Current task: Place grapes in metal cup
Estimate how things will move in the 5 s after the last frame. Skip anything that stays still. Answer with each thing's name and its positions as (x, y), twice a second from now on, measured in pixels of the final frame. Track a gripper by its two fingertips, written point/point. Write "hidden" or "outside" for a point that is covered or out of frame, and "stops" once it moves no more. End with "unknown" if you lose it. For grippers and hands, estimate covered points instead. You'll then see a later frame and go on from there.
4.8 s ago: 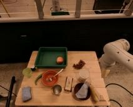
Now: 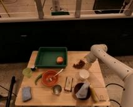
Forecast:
bunch of red grapes: (79, 65) (79, 65) (79, 65) (79, 65) (78, 65) (77, 65) (77, 65) (76, 65) (76, 65) (75, 66) (75, 66)
robot's right gripper: (86, 70)/(84, 59) (84, 71)/(81, 59) (82, 71)/(79, 60) (80, 68)/(79, 64) (80, 67)/(80, 66) (80, 66)/(80, 65) (80, 60)/(80, 59) (79, 55)/(79, 54) (78, 59)/(78, 58) (77, 62)/(76, 61) (75, 65)/(75, 64)

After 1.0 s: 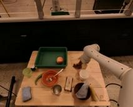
bunch of red grapes: (79, 65) (79, 65) (78, 65) (77, 65) (77, 65) (76, 65) (76, 65) (75, 66) (75, 66) (74, 67) (73, 69)
robot's right gripper: (82, 71)/(79, 60) (80, 68)/(79, 64) (80, 67)/(80, 66) (80, 66)/(80, 65) (80, 60)/(80, 59) (79, 55)/(79, 54) (78, 59)/(78, 58) (77, 62)/(76, 61) (75, 65)/(75, 64) (73, 67)/(73, 67) (71, 70)/(71, 69)

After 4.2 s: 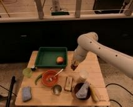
bunch of red grapes: (74, 66) (73, 67) (72, 69) (71, 71) (70, 73) (69, 74) (68, 76) (67, 78) (66, 79) (65, 81) (64, 83)
robot's right gripper: (74, 65)/(74, 65) (72, 68)/(72, 68) (70, 71)/(69, 70) (67, 74)/(66, 73) (65, 76)/(64, 76) (63, 79)/(62, 78) (61, 81)/(60, 80) (61, 82)/(60, 81) (61, 83)/(60, 82) (61, 84)/(60, 83) (61, 84)/(60, 84)

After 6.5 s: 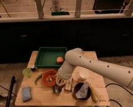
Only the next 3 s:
bunch of red grapes: (61, 84) (59, 86) (58, 89) stops
robot's right gripper: (59, 86)/(57, 85) (61, 90)/(51, 83) (63, 90)/(48, 81) (63, 89)/(48, 80) (63, 88)/(48, 79) (64, 88)/(49, 78) (65, 87)/(50, 77)

